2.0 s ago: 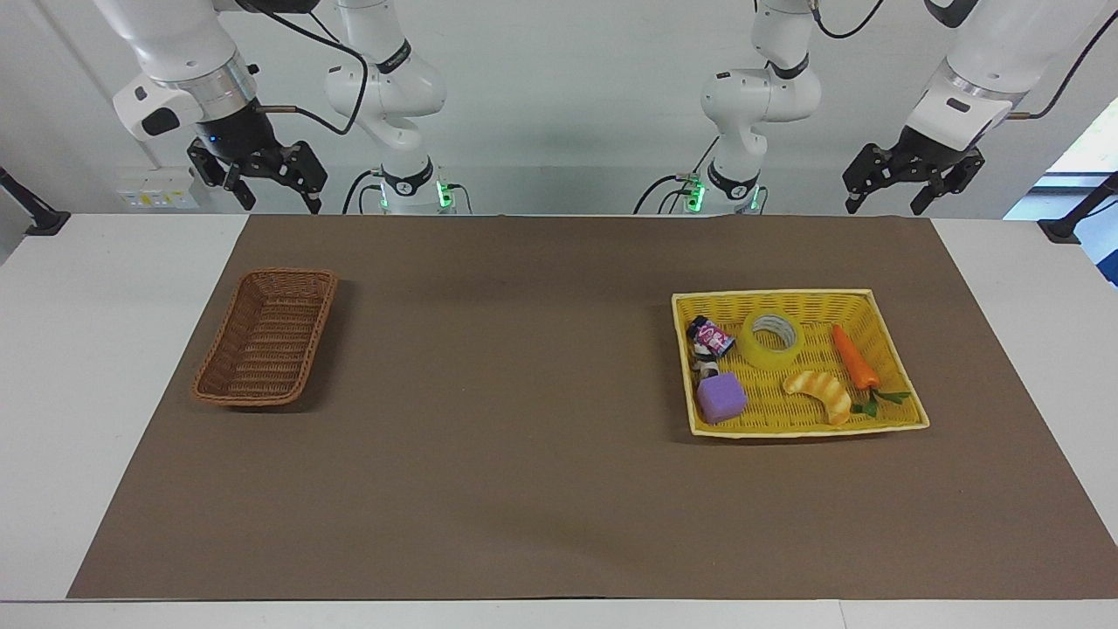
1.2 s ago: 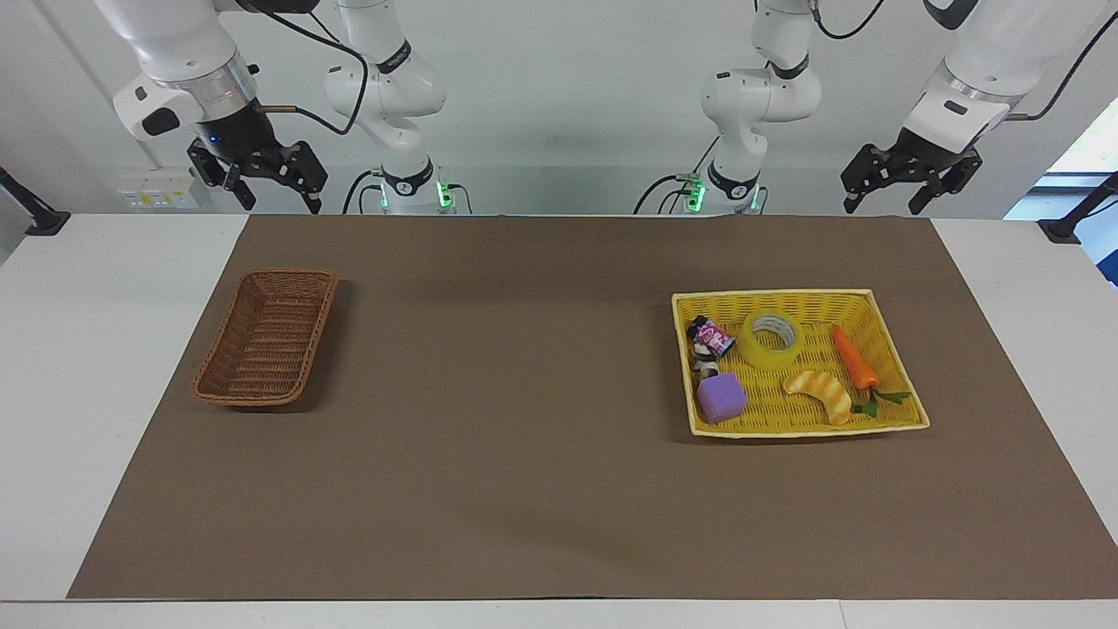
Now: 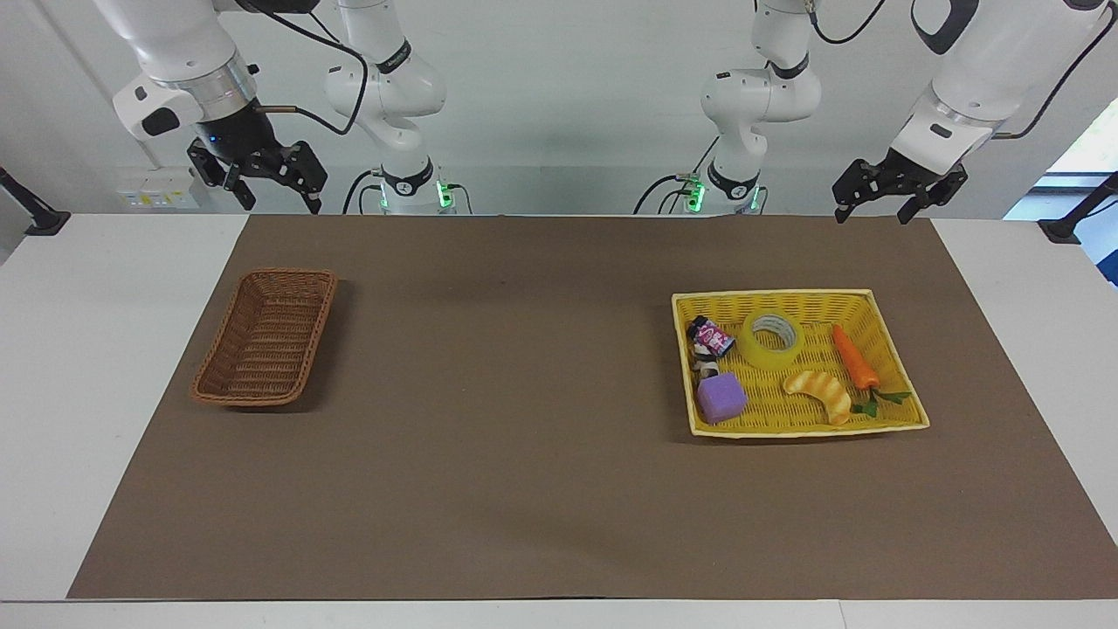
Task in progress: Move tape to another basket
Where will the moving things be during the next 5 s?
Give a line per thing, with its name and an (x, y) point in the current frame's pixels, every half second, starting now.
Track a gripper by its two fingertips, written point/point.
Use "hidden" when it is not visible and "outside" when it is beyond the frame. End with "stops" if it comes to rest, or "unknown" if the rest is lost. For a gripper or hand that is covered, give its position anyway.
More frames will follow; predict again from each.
yellow tape roll: (770, 339) (770, 339) (770, 339) (770, 339) (772, 338) (776, 335) (767, 312) (706, 291) (621, 269) (571, 261) (519, 255)
robot's left gripper: (843, 218)/(901, 218) (830, 261)/(885, 261) (815, 301)/(865, 298) (793, 337)/(838, 334) (779, 348)/(810, 345) (788, 344)/(798, 343) (791, 318)/(802, 318) (723, 298)/(734, 297) (635, 276)/(646, 275) (588, 265)/(599, 265) (528, 263)/(538, 263)
robot's right gripper: (253, 205)/(315, 208) (253, 205)/(315, 208) (253, 205)/(315, 208) (253, 205)/(315, 208) (253, 205)/(315, 208) (253, 205)/(315, 208) (253, 205)/(315, 208) (253, 205)/(314, 208) (265, 208)/(324, 211) (346, 226)/(394, 223) (419, 248)/(463, 242)

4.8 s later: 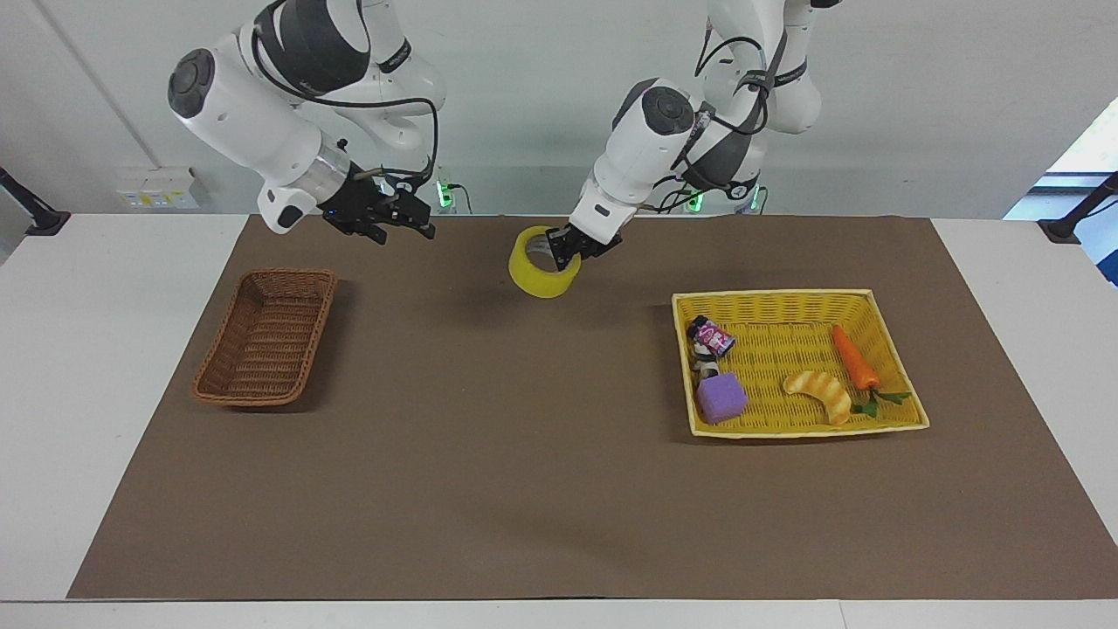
yellow tape roll: (543, 260) (493, 250) (474, 240) (461, 235) (457, 236) (454, 236) (451, 228) (451, 227) (441, 225) (353, 258) (301, 295)
robot's left gripper: (558, 267)/(568, 267) (506, 258)/(516, 259) (487, 247)/(498, 248) (474, 246)/(485, 248) (469, 245)/(480, 247) (468, 246)/(478, 248) (455, 238)/(485, 245) (451, 216)/(495, 229) (495, 212)/(540, 221) (580, 261)/(623, 259) (648, 279)/(694, 271)
robot's right gripper: (387, 239)/(432, 233) (425, 251)/(467, 245) (424, 251)/(466, 242) (412, 242)/(452, 229) (415, 236)/(455, 222) (426, 234)/(453, 224) (435, 233)/(443, 230) (434, 233)/(441, 231) (430, 234)/(432, 234) (343, 261)/(345, 261) (252, 308)/(254, 308)

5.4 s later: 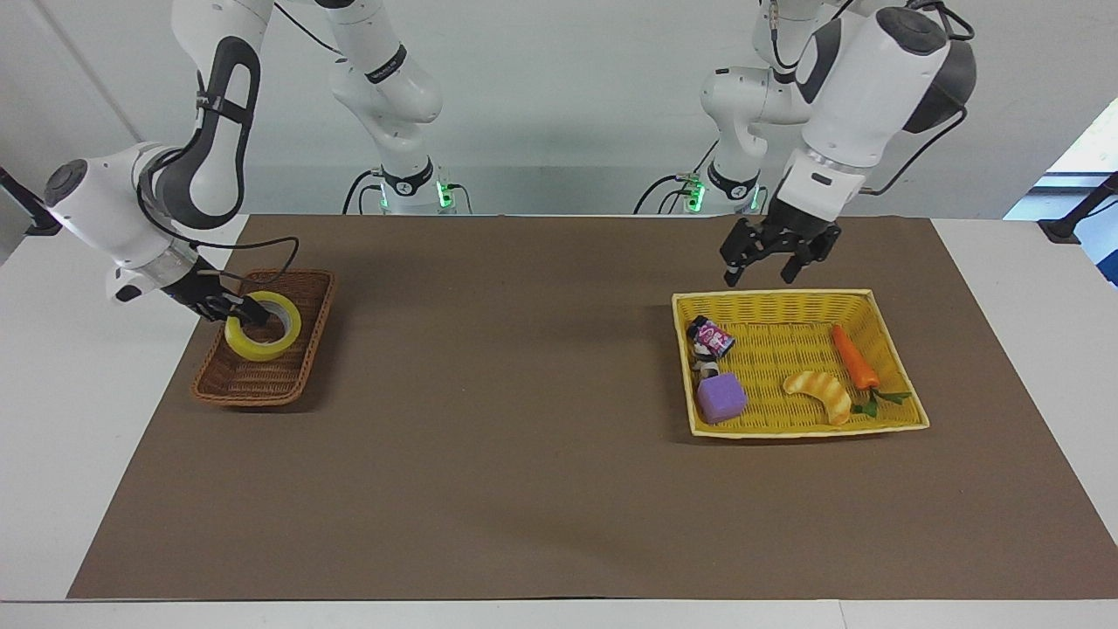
robot's left gripper: (731, 283)/(783, 280) (821, 268)/(882, 268) (861, 233)/(922, 232) stops
robot's right gripper: (250, 329)/(252, 329) (255, 337)/(257, 337) (256, 338)/(263, 339) (240, 334)/(274, 338) (237, 333)/(274, 337) (223, 334)/(267, 335) (250, 316)/(300, 321) (232, 251)/(288, 255) (254, 204)/(318, 209) (248, 191)/(311, 195) (227, 174)/(290, 178)

